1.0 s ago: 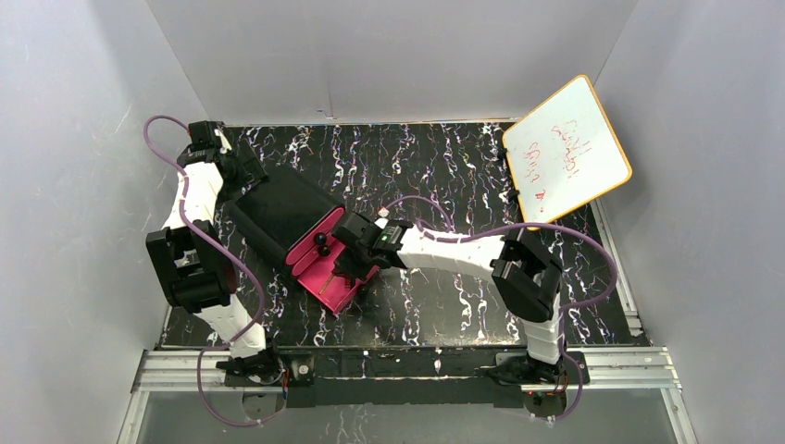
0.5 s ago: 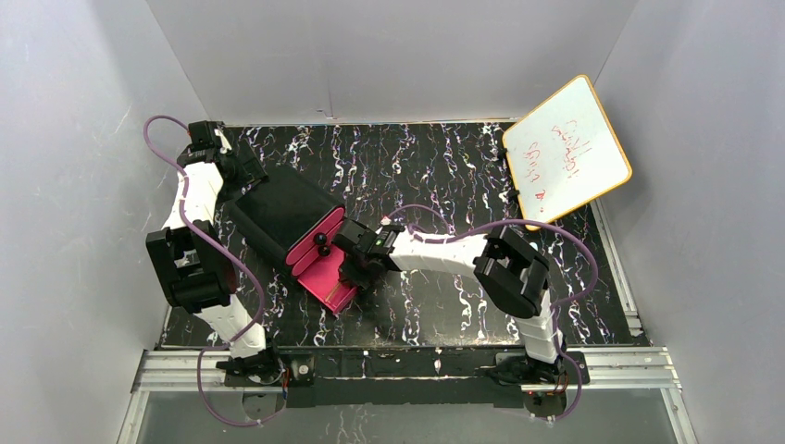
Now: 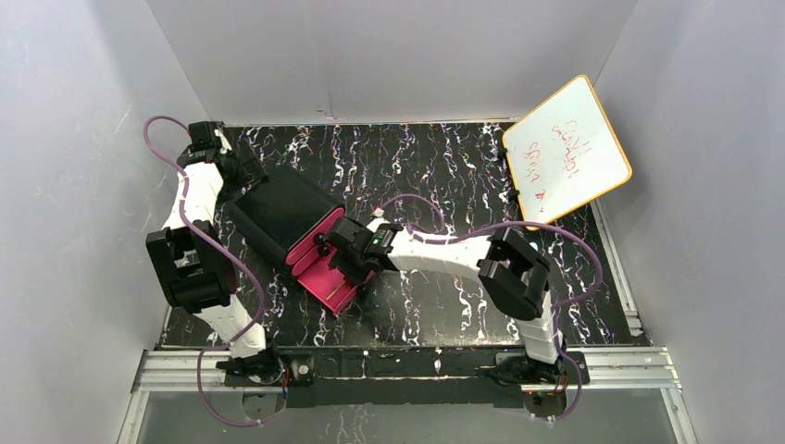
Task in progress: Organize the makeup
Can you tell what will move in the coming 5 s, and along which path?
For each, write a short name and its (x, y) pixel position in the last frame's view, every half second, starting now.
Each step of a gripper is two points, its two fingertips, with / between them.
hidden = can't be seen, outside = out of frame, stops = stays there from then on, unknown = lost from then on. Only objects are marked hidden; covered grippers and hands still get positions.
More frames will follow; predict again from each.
pink drawer with black knob: (336, 274) (336, 274) (336, 274) (337, 272) (331, 266) (320, 260) stops
left gripper: (265, 178)/(238, 196) (265, 178)/(238, 196) (265, 178)/(238, 196) (265, 178)/(238, 196) (265, 178)/(238, 196) (266, 178)/(239, 196) (265, 176)/(238, 194) (258, 161)/(236, 182) (232, 95)/(232, 127) (205, 30)/(228, 73) (195, 10)/(226, 58)
right gripper: (331, 262)/(350, 281) (348, 252)/(359, 266) (371, 303)/(385, 291) (355, 314)/(366, 301) (336, 304)/(347, 291) (325, 282)/(341, 268) (335, 300)/(347, 287) (347, 300)/(358, 290) (373, 232)/(389, 225) (399, 164)/(420, 161) (420, 128)/(443, 126)

